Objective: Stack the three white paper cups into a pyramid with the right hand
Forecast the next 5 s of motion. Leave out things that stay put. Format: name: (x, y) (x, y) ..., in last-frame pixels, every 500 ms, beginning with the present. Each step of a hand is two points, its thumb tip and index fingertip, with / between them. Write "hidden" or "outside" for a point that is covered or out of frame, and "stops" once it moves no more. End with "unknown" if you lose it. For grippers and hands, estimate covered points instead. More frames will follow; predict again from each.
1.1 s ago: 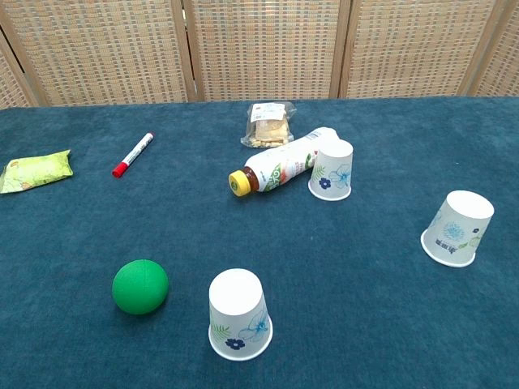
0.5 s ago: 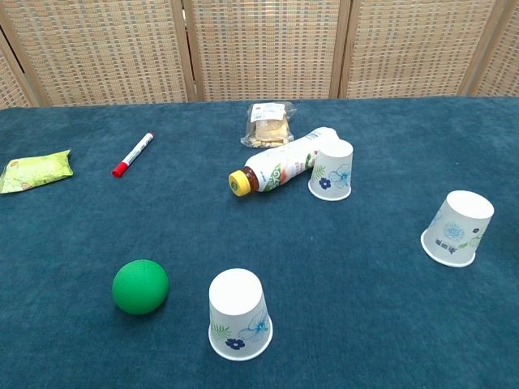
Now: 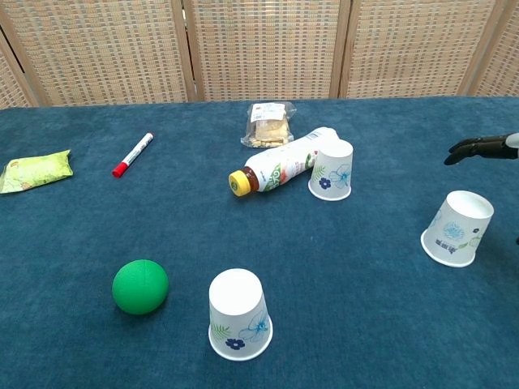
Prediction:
white paper cup with blue flower and lettering: (457, 229) (458, 234) (422, 264) (355, 306) (318, 310) (308, 313) stops
white paper cup with blue flowers and green leaf: (331, 170) (331, 170) (331, 170) (331, 170) (331, 170) (331, 170) (331, 170) (331, 170) (332, 171) (327, 172) (310, 169)
right robot hand: (517, 241)/(445, 163) (492, 237)/(457, 196) (457, 262)/(418, 228) (391, 299)/(348, 265) (352, 303)/(298, 261) (378, 268)/(278, 192) (451, 181)/(366, 94) (423, 163)/(364, 87) (351, 183)/(313, 134) (332, 183)/(311, 154) (315, 182)/(293, 152)

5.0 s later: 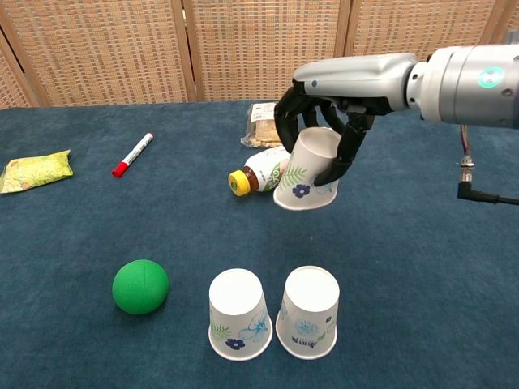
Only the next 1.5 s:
white paper cup with blue flowers and green leaf: (310, 169) (316, 230) (297, 262) (286, 264)
right robot hand: (315, 182)/(293, 152) (329, 250)/(291, 215) (309, 286)/(269, 247) (303, 287)/(231, 238)

